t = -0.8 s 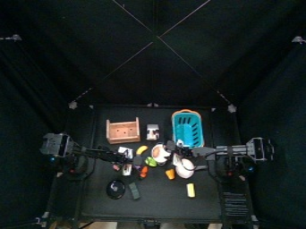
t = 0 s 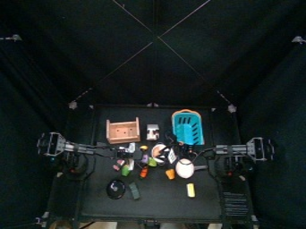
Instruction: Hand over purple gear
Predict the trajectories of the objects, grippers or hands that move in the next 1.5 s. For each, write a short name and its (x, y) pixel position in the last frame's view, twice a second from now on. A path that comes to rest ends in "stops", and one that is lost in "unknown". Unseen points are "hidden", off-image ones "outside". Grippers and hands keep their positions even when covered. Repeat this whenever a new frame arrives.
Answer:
purple gear: (145, 158) (150, 153) (153, 153) (153, 152)
robot's left gripper: (145, 159) (148, 153) (151, 153) (151, 152)

